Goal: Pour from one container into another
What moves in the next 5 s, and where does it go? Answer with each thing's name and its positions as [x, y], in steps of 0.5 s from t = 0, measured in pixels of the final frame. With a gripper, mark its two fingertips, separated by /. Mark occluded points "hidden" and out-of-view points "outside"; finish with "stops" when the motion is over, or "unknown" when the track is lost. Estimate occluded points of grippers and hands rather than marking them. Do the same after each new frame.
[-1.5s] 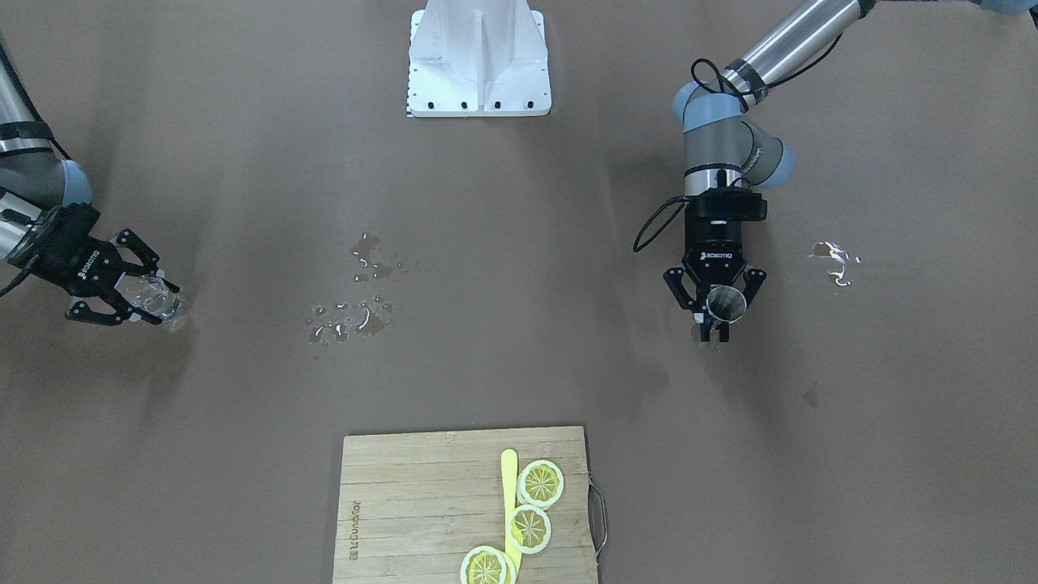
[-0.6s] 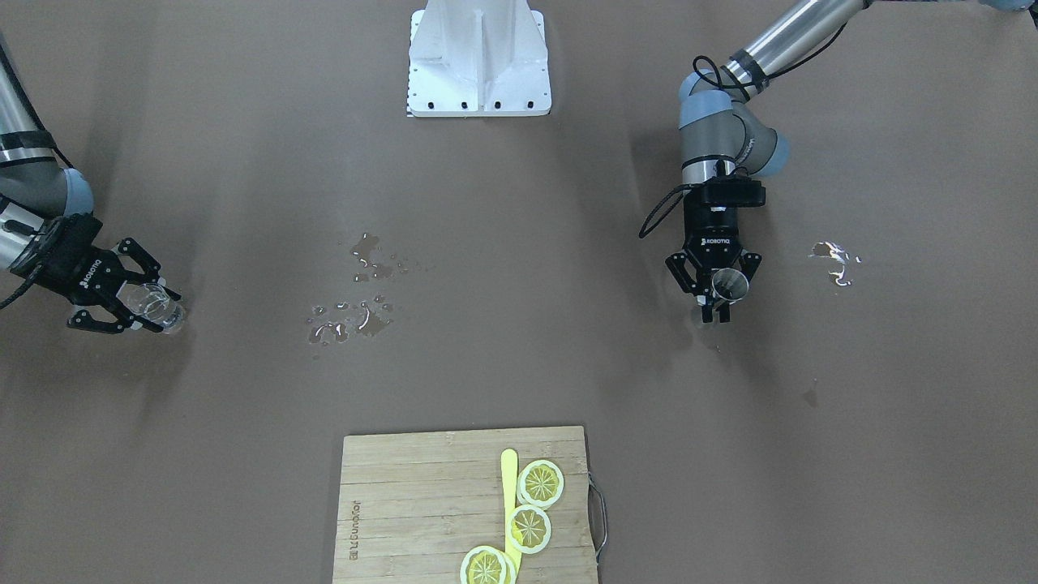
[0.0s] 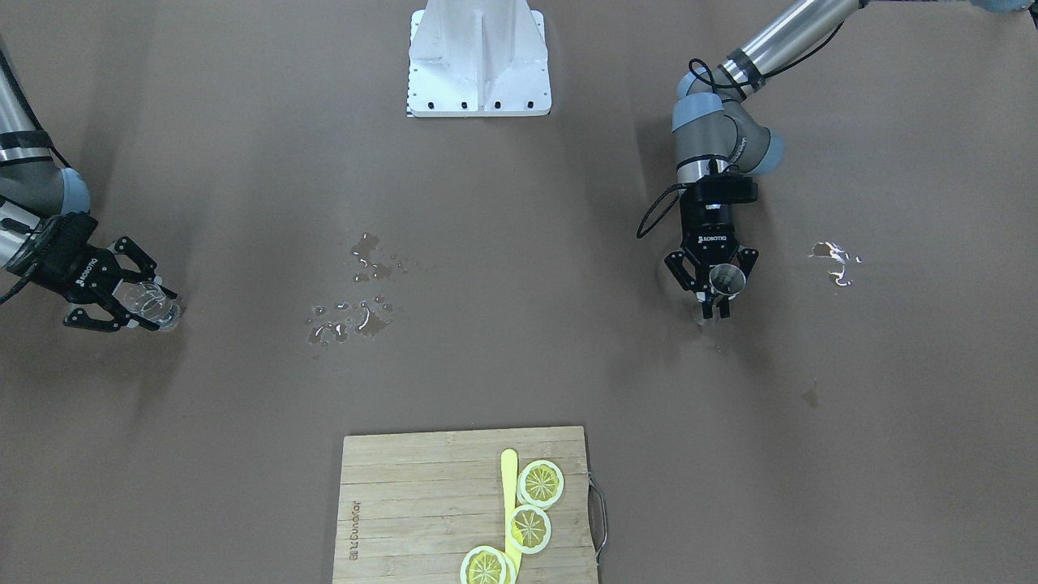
robot's left gripper: [724, 318]/[710, 319] [722, 317]/[709, 318] [722, 317]/[708, 318] [725, 317]/[706, 318] [730, 317]/[704, 318] [744, 306]/[688, 308] [747, 290]/[689, 292] [754, 262]/[694, 262] [788, 194]/[720, 190] [809, 203]/[729, 203] [899, 281]/[807, 282]
robot's right gripper: [173, 299]/[158, 327] [173, 299]/[157, 326] [173, 299]/[158, 327] [174, 288]/[148, 333] [173, 284]/[143, 334] [163, 286]/[131, 337] [148, 283]/[112, 336] [126, 284]/[85, 341] [93, 301]/[41, 357] [32, 309]/outside outside

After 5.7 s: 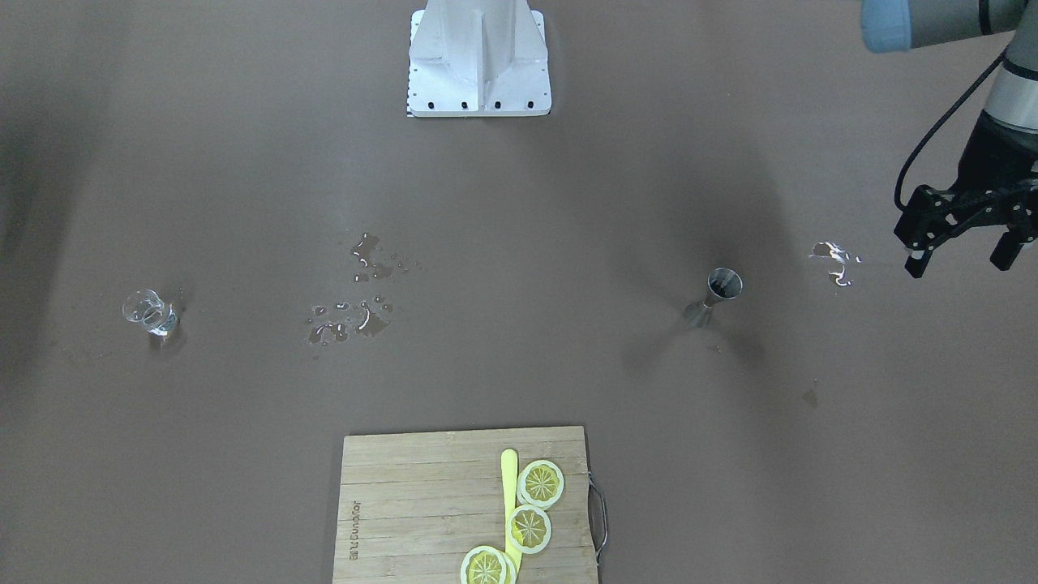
robot's left gripper: [994, 267]/[914, 273] [1033, 245]/[968, 255] outside outside outside outside outside outside outside stops

